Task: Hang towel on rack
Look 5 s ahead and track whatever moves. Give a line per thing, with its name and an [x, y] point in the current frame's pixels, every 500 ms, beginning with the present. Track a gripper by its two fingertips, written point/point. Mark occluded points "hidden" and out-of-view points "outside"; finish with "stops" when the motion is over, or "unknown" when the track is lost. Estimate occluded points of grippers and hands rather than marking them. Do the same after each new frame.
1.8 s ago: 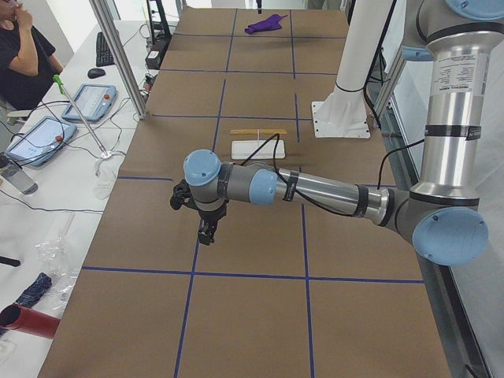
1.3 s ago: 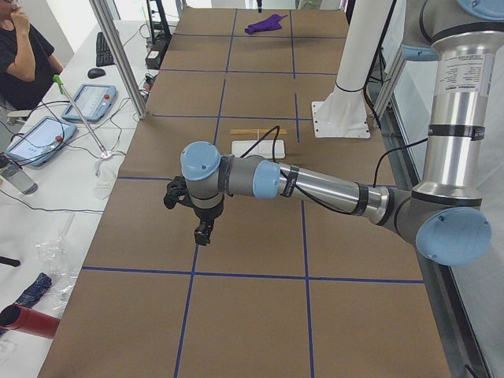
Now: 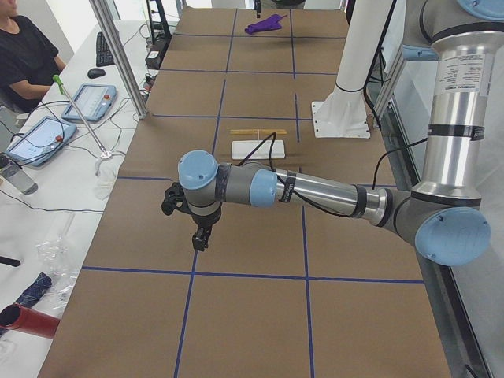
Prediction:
purple towel: [265, 24] [265, 24] [265, 24] [265, 25] [262, 27] [258, 33] [253, 40] [252, 56] [251, 72] [250, 87] [248, 85]
robot's left gripper: [205, 245]/[215, 219] [204, 243]/[215, 217] [205, 240]/[216, 214] [205, 239]/[216, 213] [205, 237]/[216, 210] [204, 234]/[215, 208] [198, 213]/[206, 187] [205, 160]/[205, 135] [218, 113]/[212, 91] [236, 96]/[224, 78] [242, 80]/[225, 68]
robot's right gripper: [258, 21]/[255, 14] [250, 29]/[248, 22] [250, 31]/[249, 25] [252, 32]/[251, 27] [248, 30]/[248, 29] [245, 19]/[245, 19] [244, 25]/[244, 25] [248, 51]/[248, 51] [249, 66]/[250, 66] [243, 67]/[243, 67] [237, 62]/[237, 62]

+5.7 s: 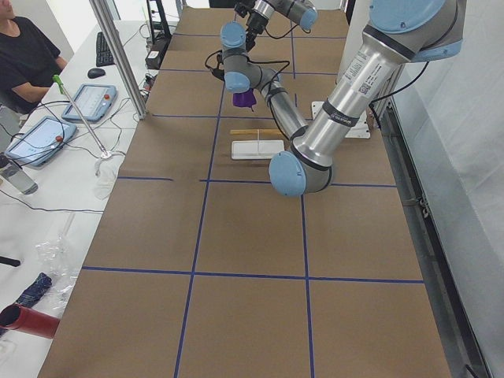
purple towel: [245, 83] [245, 83] [243, 88] [242, 94] [246, 104] [254, 115] [259, 122] hidden hidden hidden [253, 142]
robot's left gripper: [244, 77]/[226, 67] [245, 77]/[230, 68] [239, 73]/[239, 72] [239, 73]/[239, 72] [240, 74]/[240, 73] [249, 83]/[249, 83] [255, 110]/[255, 110] [253, 139]/[253, 139] [252, 149]/[252, 147] [253, 163]/[246, 150] [241, 179]/[236, 158]
robot's right gripper: [236, 61]/[237, 61] [236, 60]/[237, 61] [236, 60]/[237, 60] [236, 59]/[239, 60] [241, 51]/[247, 54] [242, 49]/[247, 50] [240, 48]/[245, 48] [240, 48]/[245, 48] [239, 48]/[244, 48] [239, 48]/[244, 48] [237, 49]/[241, 45]

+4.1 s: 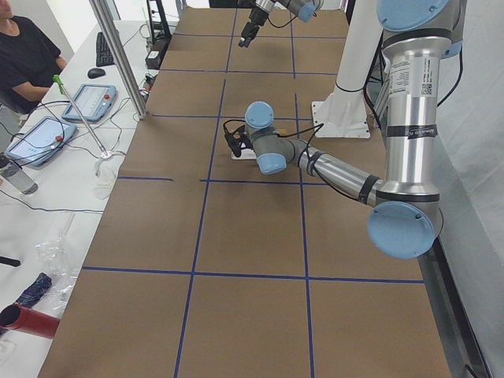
robot's left gripper: [252, 150]/[251, 148] [253, 164]/[245, 149] [239, 182]/[235, 161] [216, 232]/[224, 209] [202, 274]/[215, 249] [214, 263]/[220, 235] [220, 262]/[225, 233] [223, 267]/[228, 238] stops
robot's right gripper: [239, 48]/[244, 48] [239, 48]/[244, 48] [237, 48]/[241, 44] [239, 31]/[240, 24] [243, 13]/[242, 6] [250, 11]/[247, 5] stops

